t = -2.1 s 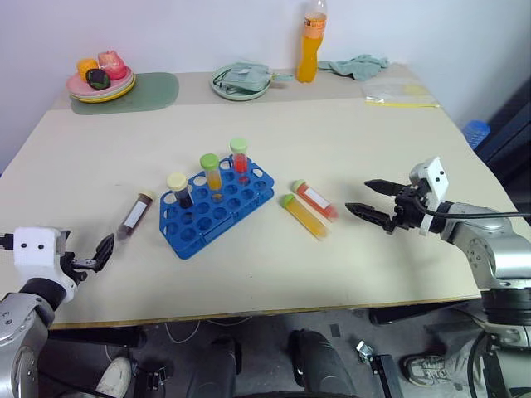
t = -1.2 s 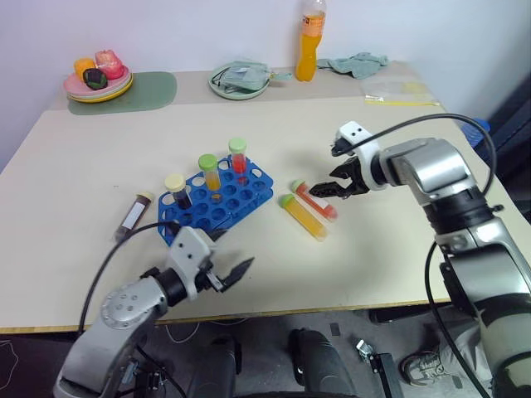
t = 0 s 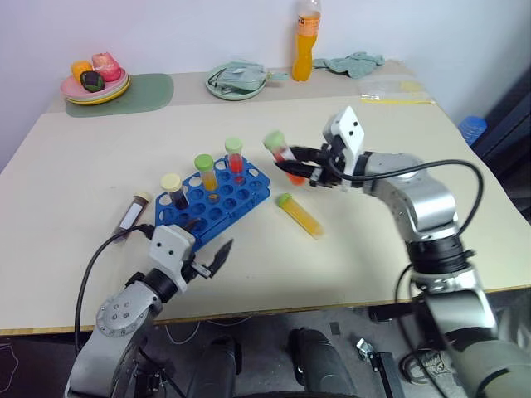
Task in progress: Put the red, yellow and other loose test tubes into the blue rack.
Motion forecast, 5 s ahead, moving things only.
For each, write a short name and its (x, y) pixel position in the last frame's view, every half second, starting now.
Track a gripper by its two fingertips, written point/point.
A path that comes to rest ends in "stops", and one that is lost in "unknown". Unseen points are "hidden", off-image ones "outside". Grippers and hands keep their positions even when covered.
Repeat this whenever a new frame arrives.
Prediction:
red test tube with green cap: (285, 158) (249, 152) (253, 157) (256, 164) (258, 175) (259, 177) (259, 177) (258, 178) (253, 177) stops
yellow test tube with green cap: (304, 216) (304, 216) hidden hidden hidden (304, 215) (304, 213) (301, 212) (245, 198) (208, 174) (209, 176)
left gripper: (199, 219)/(233, 239) (185, 203)/(221, 220) (188, 198)/(223, 214) (190, 199)/(225, 215) (189, 204)/(225, 220) (201, 209)/(234, 228) (214, 220)/(246, 243) (220, 237)/(249, 264) (170, 236)/(205, 251) (156, 231)/(195, 244) (152, 232)/(190, 247)
right gripper: (275, 163)/(288, 148) (237, 146)/(255, 139) (242, 150)/(259, 146) (244, 155)/(262, 148) (243, 161)/(268, 145) (276, 193)/(299, 173) (295, 213)/(311, 196) (295, 216)/(307, 204) (238, 206)/(250, 190) (199, 182)/(214, 167) (199, 183)/(214, 170)

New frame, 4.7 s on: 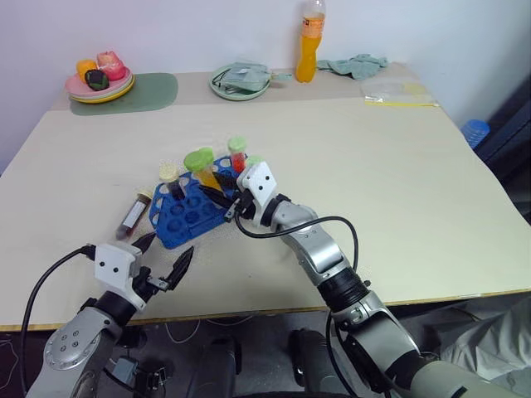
yellow test tube with green cap: (207, 177) (210, 175) (216, 182) (221, 189) (222, 192) (222, 192) (222, 192) (225, 192) (230, 192) stops
dark brown test tube with cream cap: (134, 216) (134, 216) (134, 216) (134, 216) (134, 216) (130, 214) (113, 208) (116, 197) (166, 188) (183, 189) (193, 191)
left gripper: (156, 231)/(193, 245) (149, 233)/(187, 249) (152, 233)/(190, 250) (145, 229)/(183, 245) (104, 218)/(137, 223) (106, 216)/(127, 223) (106, 207)/(123, 217) (110, 198)/(126, 204) (158, 190)/(180, 193) (174, 192)/(195, 195) (178, 196)/(200, 198)
right gripper: (198, 186)/(212, 172) (200, 182)/(215, 169) (201, 186)/(221, 171) (198, 186)/(223, 163) (201, 184)/(224, 145) (223, 213)/(237, 171) (230, 232)/(241, 189) (238, 233)/(251, 195) (247, 236)/(262, 203) (244, 245)/(256, 209) (247, 248)/(258, 211)

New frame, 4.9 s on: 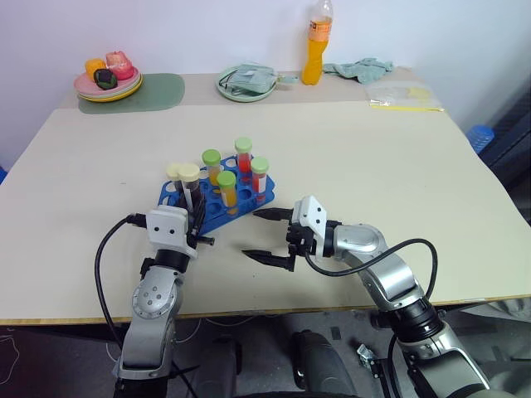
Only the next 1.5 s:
dark brown test tube with cream cap: (192, 190) (193, 197) (194, 203) (194, 207)
left gripper: (184, 193)/(203, 195) (155, 208)/(184, 213) (127, 223)/(166, 231) (105, 234)/(150, 245)
right gripper: (241, 250)/(252, 213) (267, 238)/(280, 204) (293, 226)/(307, 194) (314, 216)/(330, 187)

